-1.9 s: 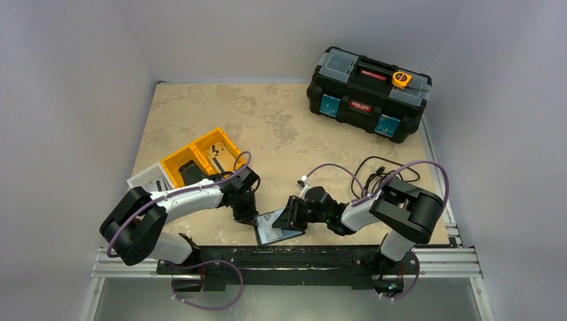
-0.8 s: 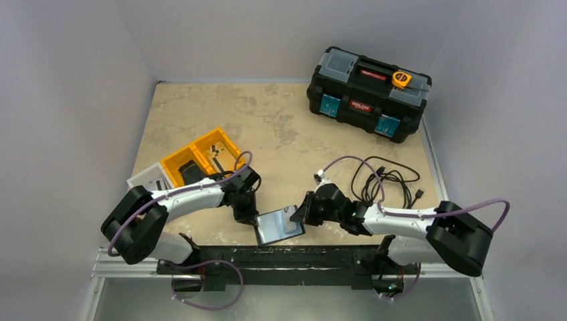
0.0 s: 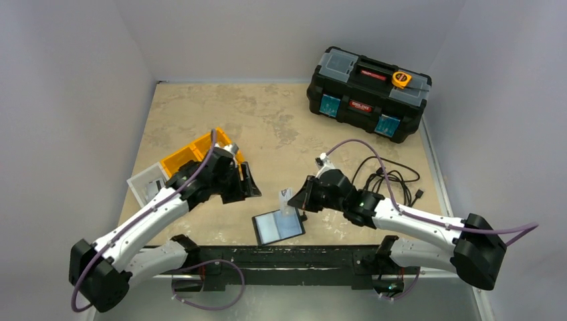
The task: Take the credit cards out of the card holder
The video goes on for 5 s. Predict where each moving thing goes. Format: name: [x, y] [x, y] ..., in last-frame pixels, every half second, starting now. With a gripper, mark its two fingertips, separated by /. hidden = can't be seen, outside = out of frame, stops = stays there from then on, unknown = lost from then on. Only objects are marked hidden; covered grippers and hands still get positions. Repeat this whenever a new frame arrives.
silver credit card: [286, 201] [272, 198] [258, 194] [216, 194] [174, 194] [162, 193] hidden hidden [157, 189] stops
robot's left gripper: [245, 197]/[260, 193] [254, 199]/[263, 194] [259, 193]/[260, 193] [196, 184]/[197, 184] [156, 191]/[157, 191] [146, 194]/[158, 188] [176, 184]/[191, 175] [218, 208]/[232, 200] [221, 209]/[234, 200] [227, 212]/[238, 205] [236, 220]/[247, 213]
robot's right gripper: [289, 202]/[290, 202] [268, 194]/[268, 194] [264, 194]/[269, 197] [266, 189]/[283, 190] [275, 193]/[294, 193] [279, 194]/[299, 194] [270, 208]/[294, 204] [255, 227]/[278, 218] [258, 234]/[272, 228] [266, 232]/[267, 231] [262, 222]/[263, 221]

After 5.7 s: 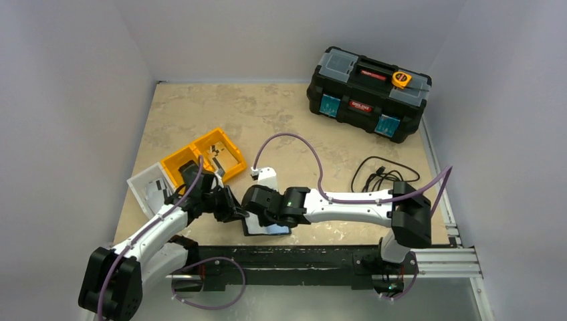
black folding card holder: [267, 222] [258, 223] [255, 224] [255, 224] [255, 224] [255, 224] [261, 225] stops
robot's left gripper: [246, 216]/[248, 214] [240, 213]/[241, 213] [239, 212]/[239, 212] [238, 213]/[238, 213] [238, 214]/[238, 213] [238, 214]/[240, 213] [252, 213]/[260, 209] [262, 218]/[271, 213] [263, 218]/[272, 213] [251, 213]/[270, 205] [233, 182]/[256, 175]
robot's right gripper: [262, 215]/[264, 215] [267, 215]/[283, 211] [274, 215]/[287, 212] [273, 215]/[280, 213] [274, 217]/[279, 215] [278, 219]/[279, 219] [279, 219]/[281, 219] [279, 219]/[280, 219] [270, 225]/[271, 224] [268, 226]/[271, 225] [261, 222]/[274, 220]

